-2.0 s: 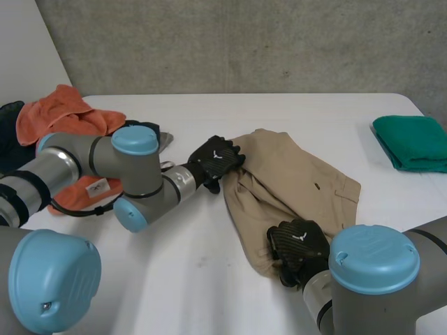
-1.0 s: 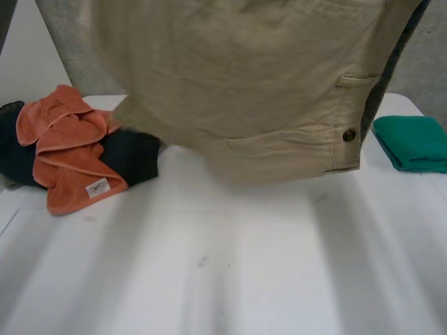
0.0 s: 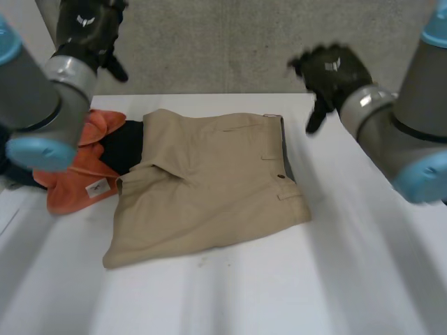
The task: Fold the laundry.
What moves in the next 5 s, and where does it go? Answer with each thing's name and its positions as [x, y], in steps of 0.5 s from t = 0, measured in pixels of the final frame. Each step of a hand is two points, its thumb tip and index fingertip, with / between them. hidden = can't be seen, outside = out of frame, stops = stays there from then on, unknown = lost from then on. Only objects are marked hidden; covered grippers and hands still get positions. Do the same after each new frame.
khaki shorts: [206, 186] [206, 186] [207, 178] [220, 161] [260, 244] [258, 187] [260, 190] [276, 193] [268, 198] [260, 203] [254, 205]
left robot hand: [124, 79]/[126, 6] [119, 280]/[141, 228] [133, 251]/[146, 218] [143, 195]/[154, 166] [175, 301]/[190, 283] [190, 150]/[200, 131] [190, 138]/[214, 80] [200, 179]/[228, 115] [217, 198]/[238, 138] [233, 218]/[249, 161] [250, 188]/[283, 122]
right robot hand: [310, 131]/[291, 64] [303, 247]/[276, 202] [293, 217]/[275, 191] [306, 180]/[291, 157] [363, 281]/[339, 262] [337, 159]/[328, 137] [359, 156]/[342, 100] [363, 211]/[353, 186] [337, 213]/[325, 176] [311, 215]/[297, 167] [290, 236]/[269, 178]

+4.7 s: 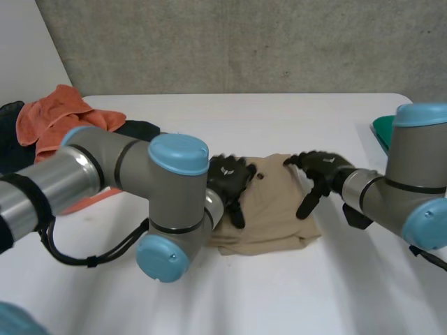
khaki shorts: [257, 205] [252, 205] [247, 195] [376, 91] [419, 118] [421, 138] [421, 140] [421, 140] [421, 140] [421, 140] hidden
orange towel: [70, 150] [70, 150] [70, 150] [70, 150] [70, 150] [70, 150] [70, 147] [125, 88] [237, 188] [240, 198] [217, 168]
reacher tool with yellow jaws: hidden hidden hidden hidden hidden hidden hidden hidden hidden [342, 227] [331, 150]
left robot hand: [240, 225]/[254, 170] [257, 164]/[303, 90] [267, 155]/[326, 79] [274, 135]/[340, 43] [273, 147]/[336, 61] [211, 65]/[246, 14] [98, 118]/[108, 95] [142, 67]/[153, 43] [211, 170]/[234, 116] [185, 219]/[205, 162] [176, 179]/[190, 142]
right robot hand: [300, 216]/[286, 163] [284, 249]/[258, 188] [271, 217]/[254, 180] [401, 95]/[405, 66] outside outside [325, 198]/[292, 137] [343, 185]/[314, 121] [363, 181]/[342, 113] [297, 224]/[272, 172] [282, 174]/[263, 138]

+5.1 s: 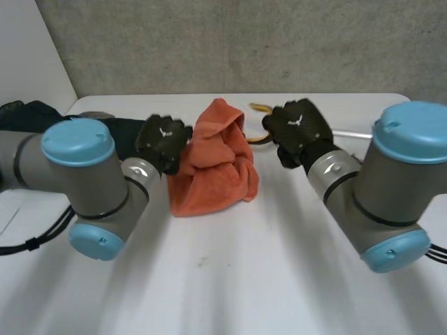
orange towel: [212, 162] [208, 170] [269, 180] [330, 190] [325, 197] [303, 204] [282, 207] [269, 197] [256, 186] [248, 174] [251, 179]
reacher tool with yellow jaws: [328, 131] hidden hidden hidden hidden hidden [360, 144] hidden hidden hidden hidden
left robot hand: [176, 167]/[189, 136] [171, 148]/[188, 112] [164, 128]/[179, 89] [157, 107]/[169, 67] [175, 141]/[188, 104] [200, 187]/[214, 156] [215, 222]/[229, 194] [191, 210]/[206, 178] [168, 197]/[182, 162] [148, 178]/[162, 140] [136, 160]/[148, 129]
right robot hand: [283, 159]/[266, 126] [277, 161]/[247, 101] [308, 154]/[285, 111] [339, 148]/[322, 120] [345, 168]/[328, 143] [343, 195]/[325, 168] [344, 218]/[325, 189] [351, 228]/[333, 192] [358, 238]/[340, 195] [369, 219]/[355, 179] [397, 169]/[382, 145]

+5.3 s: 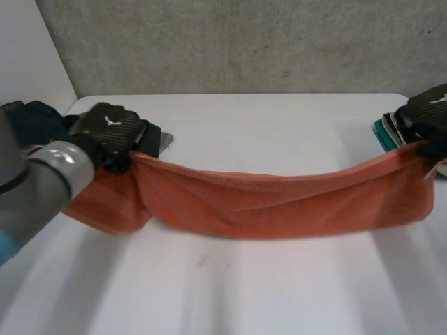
orange towel: [255, 199] [255, 17] [243, 125] [244, 170] [251, 194] [261, 222] [265, 202] [267, 202] [276, 199] [280, 199] [271, 207]
left robot hand: [130, 162]/[142, 138] outside [121, 147]/[132, 112] [123, 198]/[132, 169] [115, 218]/[129, 193] [115, 230]/[137, 206] [157, 159]/[172, 130] [152, 162]/[172, 102] [146, 161]/[167, 98] [145, 162]/[168, 96] [168, 171]/[195, 107]
right robot hand: [421, 150]/[403, 133] outside [380, 149]/[373, 120] [368, 201]/[359, 178] [393, 226]/[375, 202] [415, 241]/[388, 216] [376, 177]/[363, 146] [396, 208]/[372, 155] [341, 186]/[314, 144] [295, 176]/[266, 138] [296, 205]/[272, 148]

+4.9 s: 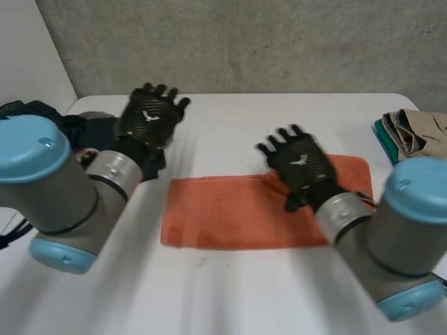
orange towel: [271, 207] [271, 207] [271, 207] [248, 208] [246, 209] [248, 206] [233, 210] [217, 214] [215, 204] [217, 190] [218, 176]
left robot hand: [161, 166]/[187, 101] [188, 186]/[218, 123] [180, 188]/[209, 124] [142, 155]/[167, 84] [191, 184]/[214, 123] [172, 211]/[192, 148] [179, 227]/[192, 164] [186, 243]/[192, 180] [198, 223]/[214, 158] [211, 195]/[242, 126] [224, 166]/[270, 94]
right robot hand: [289, 208]/[259, 146] [311, 195]/[304, 156] [279, 184]/[278, 171] [178, 213]/[161, 188] [289, 239]/[272, 177] [316, 195]/[300, 165] [285, 216]/[266, 176] [253, 237]/[232, 187] [246, 224]/[226, 177] [243, 203]/[227, 162] [241, 182]/[228, 146]

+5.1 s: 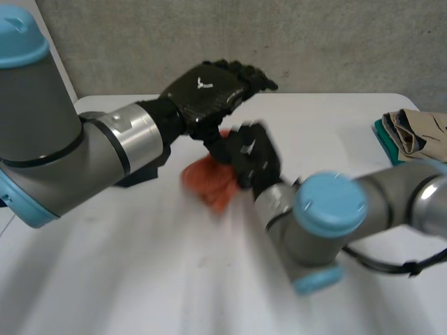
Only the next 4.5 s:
orange towel: [218, 173] [323, 145] [427, 117] stops
dark navy shorts: [73, 147] [73, 147] [73, 147] [73, 147] [73, 147] [134, 163] [196, 179] [230, 177] [248, 163] [258, 155]
left robot hand: [227, 161]/[275, 87] [232, 145]/[279, 64] [237, 129]/[282, 40] [252, 108]/[300, 4] [56, 115]/[68, 66] [134, 155]/[155, 100] [213, 195]/[242, 134] [234, 200]/[262, 144] [217, 181]/[238, 137] [206, 170]/[223, 133]
right robot hand: [241, 178]/[228, 143] outside outside outside [330, 158]/[300, 92] [343, 169]/[316, 103] [355, 181]/[333, 114] [349, 165]/[331, 108] [331, 132]/[317, 91] [320, 112]/[309, 80]

